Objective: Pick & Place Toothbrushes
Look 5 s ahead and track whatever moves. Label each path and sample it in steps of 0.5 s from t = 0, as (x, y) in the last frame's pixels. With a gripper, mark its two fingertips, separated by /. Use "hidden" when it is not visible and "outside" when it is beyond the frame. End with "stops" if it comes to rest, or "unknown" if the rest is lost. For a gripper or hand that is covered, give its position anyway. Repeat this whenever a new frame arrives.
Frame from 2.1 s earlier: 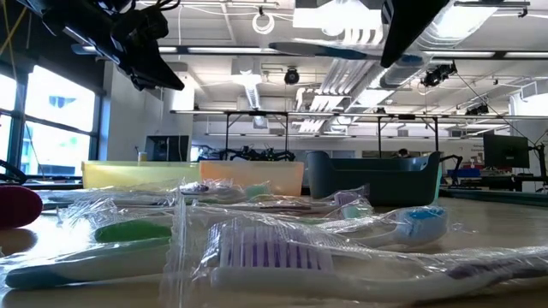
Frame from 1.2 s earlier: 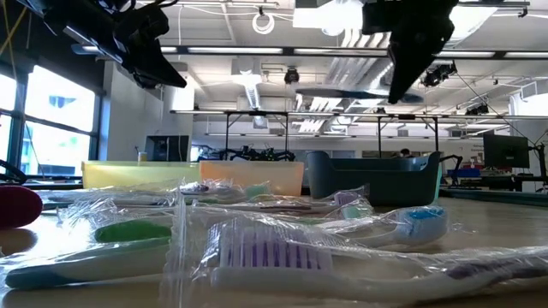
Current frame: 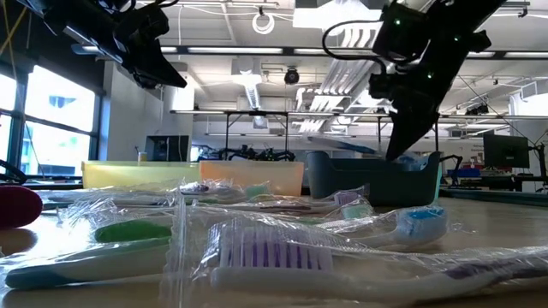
wrapped blue toothbrush: (365, 151) (371, 163) hidden hidden hidden hidden hidden hidden hidden hidden hidden
robot's right gripper: (389, 159)/(389, 159) (395, 174)/(395, 174) (391, 172)/(393, 172) (367, 151)/(370, 154) (333, 106)/(334, 109) (334, 95)/(334, 95) (330, 62)/(330, 63) (323, 16)/(323, 16) (288, 50)/(288, 50) (323, 70)/(323, 71) (438, 47)/(438, 48)

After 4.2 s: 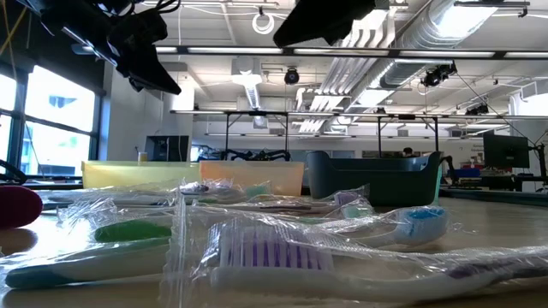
robot's right gripper: (279, 42)/(279, 43) (373, 78)/(373, 78) (495, 16)/(495, 16) outside outside outside outside outside outside (534, 224)/(535, 224) (499, 214)/(500, 214)

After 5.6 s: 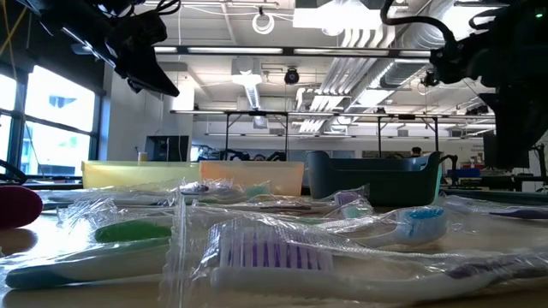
wrapped purple toothbrush: (505, 210) (505, 210) (505, 210) (507, 210) (509, 210) (509, 211) (483, 188) (439, 150) (396, 111) (357, 79) (322, 50)
robot's left gripper: (177, 94)/(177, 94) (178, 94)/(178, 94) (178, 94)/(178, 94) (178, 94)/(178, 94) (178, 94)/(178, 94) (178, 94)/(178, 94) (178, 94)/(178, 94) (183, 88)/(183, 88) (205, 50)/(205, 50) (223, 47)/(223, 47) (256, 43)/(256, 43)
robot's right gripper: (502, 167)/(502, 167) (499, 169)/(501, 168) (515, 186)/(530, 183) (520, 210)/(536, 209) (525, 222)/(539, 220) (529, 222)/(531, 222) (528, 222)/(529, 222) (496, 181)/(496, 181) (397, 105)/(397, 106) (331, 63)/(331, 63) (313, 33)/(313, 34)

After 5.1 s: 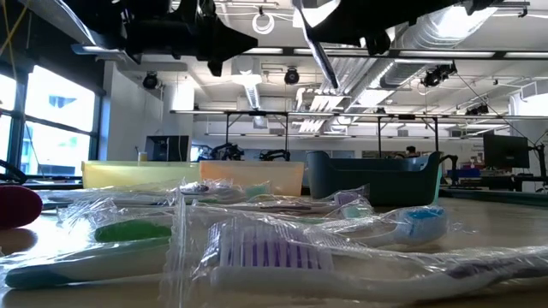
wrapped purple toothbrush: (315, 44) (291, 51) (286, 51) (284, 51) (284, 51) (284, 51) (284, 56) (284, 56) (284, 56) (284, 56) (266, 59)
robot's left gripper: (258, 43)/(258, 43) (260, 41)/(259, 33) (262, 37)/(259, 26) (264, 36)/(262, 25) (271, 30)/(268, 19) (275, 35)/(273, 23) (285, 35)/(283, 24) (284, 31)/(284, 29) (284, 31)/(284, 29) (284, 31)/(284, 30) (270, 36)/(270, 35)
robot's right gripper: (310, 36)/(310, 36) (287, 46)/(287, 46) (280, 46)/(280, 46) (280, 45)/(280, 46) (280, 46)/(280, 46) (280, 46)/(280, 46) (280, 50)/(281, 50) (280, 50)/(281, 50) (280, 50)/(281, 50) (276, 43)/(284, 52) (302, 37)/(316, 45)

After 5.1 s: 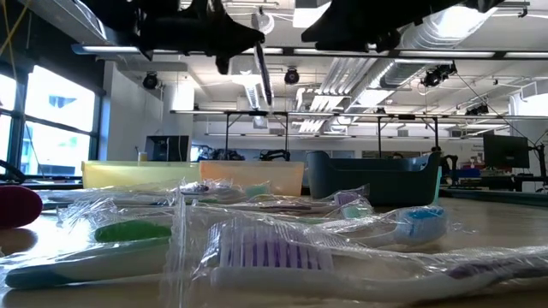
wrapped purple toothbrush: (261, 59) (204, 98) (175, 123) (164, 147) hidden hidden hidden hidden hidden hidden hidden
robot's left gripper: (263, 40)/(263, 39) (213, 82)/(214, 82) (185, 106)/(186, 106) (177, 139)/(178, 139) (171, 159)/(172, 159) (172, 156)/(177, 158) (184, 156)/(188, 156) (204, 147)/(204, 147) (224, 104)/(224, 104) (217, 73)/(217, 73) (217, 65)/(217, 64)
robot's right gripper: (304, 38)/(318, 46) (308, 60)/(320, 68) (307, 62)/(317, 69) (307, 62)/(317, 69) (307, 62)/(317, 70) (307, 62)/(317, 70) (307, 62)/(317, 70) (307, 63)/(317, 70) (307, 58)/(317, 66) stops

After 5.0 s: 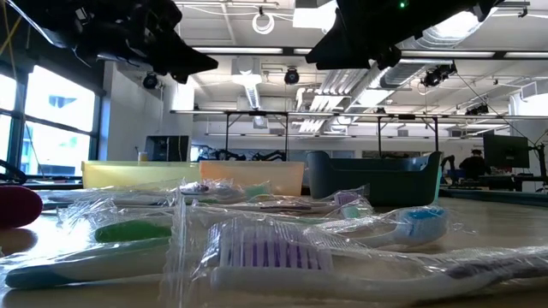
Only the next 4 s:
robot's left gripper: (217, 65)/(217, 64) (218, 65)/(218, 65) (218, 66)/(218, 65) (210, 84)/(210, 83) stops
robot's right gripper: (308, 59)/(318, 65) (309, 60)/(318, 64) (308, 60)/(317, 64) (309, 45)/(319, 49) (334, 39)/(343, 49) (417, 28)/(422, 44) (488, 44)/(488, 45) outside outside

